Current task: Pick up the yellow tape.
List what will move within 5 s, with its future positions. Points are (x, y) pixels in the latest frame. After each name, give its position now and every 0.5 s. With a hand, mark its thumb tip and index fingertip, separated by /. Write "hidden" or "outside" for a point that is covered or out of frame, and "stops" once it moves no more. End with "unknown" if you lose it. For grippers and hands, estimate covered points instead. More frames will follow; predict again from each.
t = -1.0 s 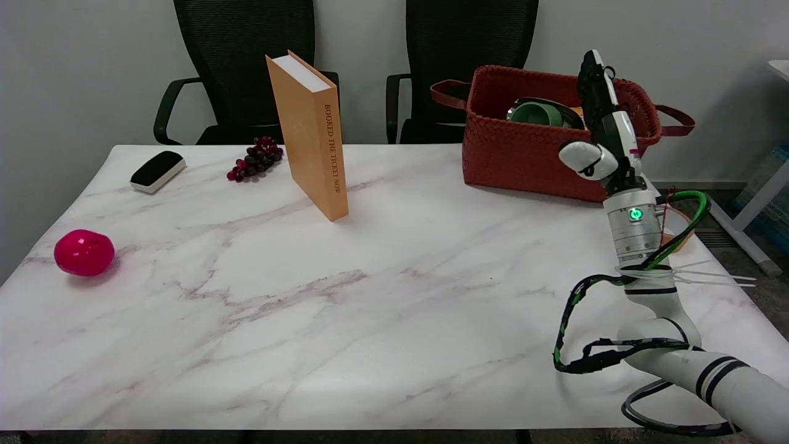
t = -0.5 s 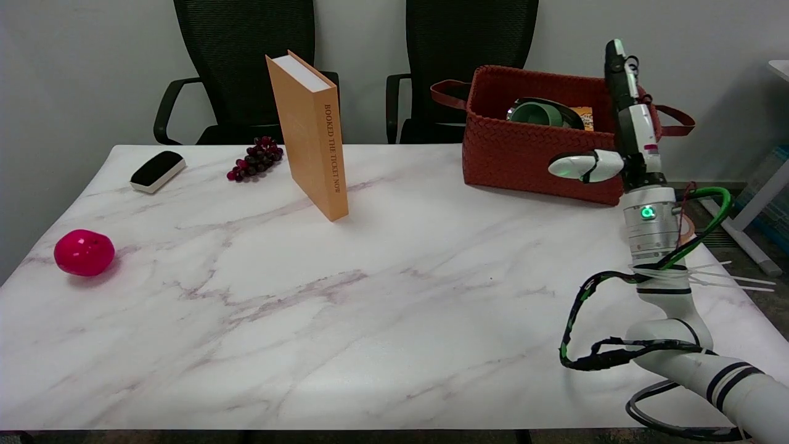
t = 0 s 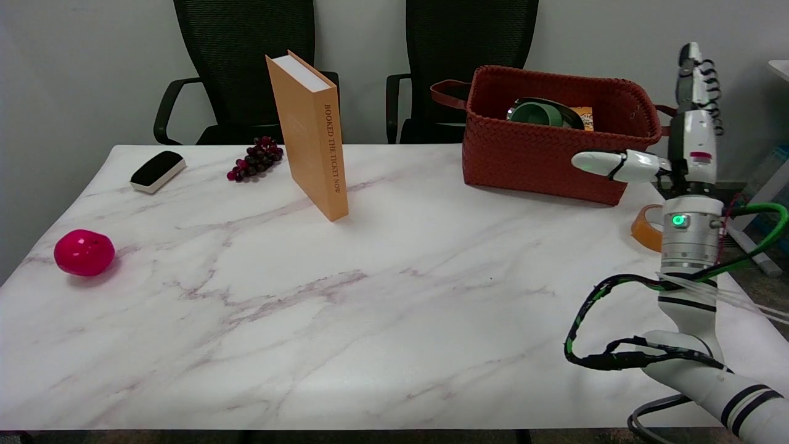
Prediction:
five-fingered robot hand: (573, 160)/(687, 47) (615, 163)/(747, 94) (639, 175)/(736, 153) (654, 184)/(736, 178) (676, 190)/(746, 191) (671, 192)/(737, 192) (655, 197)/(727, 190) (648, 203)/(724, 190) (640, 209)/(721, 190) (632, 215)/(718, 190) (621, 231)/(715, 191)

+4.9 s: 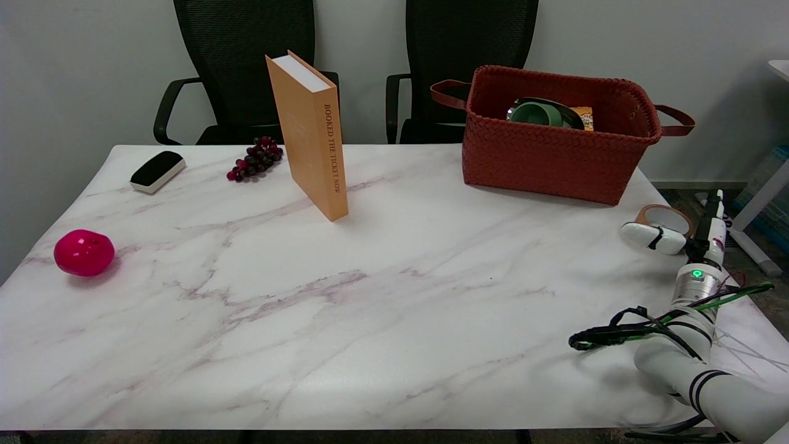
yellow tape roll: (662, 228) (662, 228) (661, 228) (660, 227) (660, 227) (656, 227) (654, 228) (652, 229) (649, 227) (643, 222) (638, 215)
five-fingered robot hand: (623, 229)/(716, 191) (615, 237)/(709, 191) (613, 235)/(707, 191) (610, 233)/(705, 191) (619, 224)/(679, 192) (625, 220)/(669, 194) (624, 219)/(671, 193) (623, 219)/(672, 193) (620, 217)/(671, 190) (615, 213)/(666, 183) (608, 208)/(661, 173)

